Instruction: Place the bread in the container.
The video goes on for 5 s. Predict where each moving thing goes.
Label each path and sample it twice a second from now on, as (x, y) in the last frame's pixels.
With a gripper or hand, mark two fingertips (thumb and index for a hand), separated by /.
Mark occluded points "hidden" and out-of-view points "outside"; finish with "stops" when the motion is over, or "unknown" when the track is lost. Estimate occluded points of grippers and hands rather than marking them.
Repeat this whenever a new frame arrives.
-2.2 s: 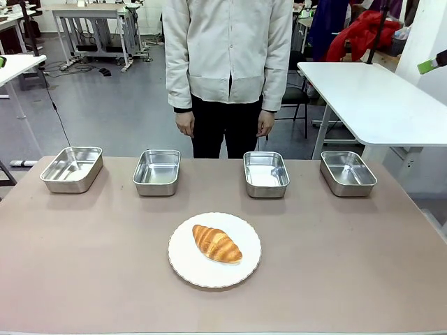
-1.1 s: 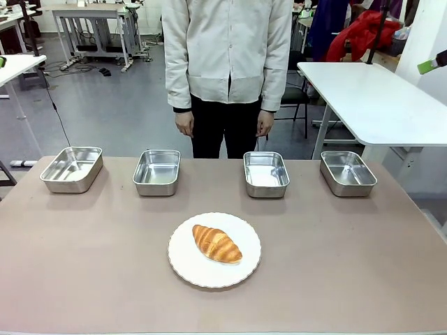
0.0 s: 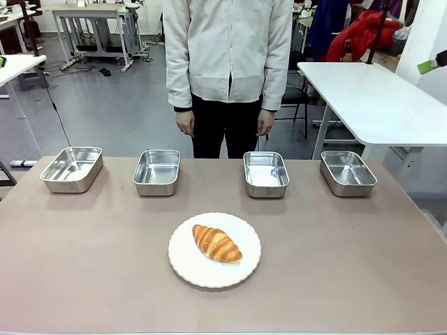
hand on the left: (192, 131)/(193, 137) (193, 131)/(193, 137) (193, 131)/(193, 138) (192, 131)/(193, 138) (192, 131)/(193, 138) (192, 131)/(193, 138) (192, 131)/(193, 138) (192, 131)/(193, 138) (193, 130)/(193, 137) (196, 128)/(197, 135) (204, 126)/(204, 133)
hand on the right: (259, 130)/(257, 136) (260, 130)/(258, 136) (260, 130)/(258, 136) (259, 130)/(257, 136) (259, 130)/(257, 136) (259, 130)/(257, 136) (259, 130)/(257, 136) (258, 133)/(256, 140) (257, 140)/(259, 147) (257, 144)/(263, 151) (257, 142)/(263, 152)

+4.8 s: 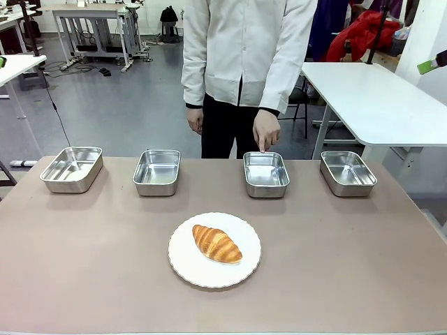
hand on the left: (200, 128)/(200, 135) (210, 124)/(210, 130) (201, 127)/(201, 133) (192, 130)/(192, 136) (185, 131)/(186, 138) stops
robot's right gripper: (437, 64)/(422, 68) (437, 64)/(422, 68) (435, 64)/(420, 68) (366, 69)/(345, 75) (288, 128)/(260, 134) (270, 145)/(242, 151) (268, 149)/(240, 155) (244, 192)/(216, 202) (223, 212)/(196, 226) (222, 227)/(195, 243) (226, 233)/(200, 250)

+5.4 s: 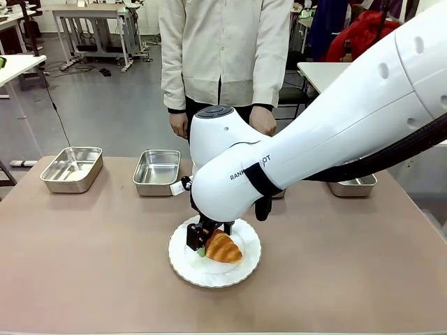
croissant: (217, 244) (219, 243) (220, 242) (223, 231) (225, 219) (235, 203) (249, 184) (263, 164) (265, 161) (261, 170) (258, 176)
robot's right gripper: (226, 237)/(203, 253) (224, 239)/(206, 251) (225, 238)/(205, 252) (225, 241)/(213, 249) (222, 235)/(214, 241) (241, 179)/(232, 182) (273, 150)/(263, 151) (270, 157)/(261, 157) (274, 161)/(252, 160) (276, 158)/(248, 158) (277, 158)/(248, 158)

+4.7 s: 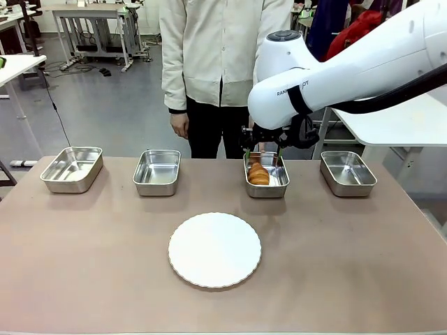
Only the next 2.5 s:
hand on the right: (254, 142)/(262, 151) (254, 142)/(262, 151) (254, 141)/(261, 150) (253, 140)/(260, 149) (253, 135)/(257, 142) (253, 129)/(254, 134)
robot's right gripper: (278, 156)/(249, 156) (277, 158)/(248, 158) (277, 158)/(248, 158) (278, 154)/(248, 155) (305, 173)/(271, 178) (312, 184)/(278, 190)

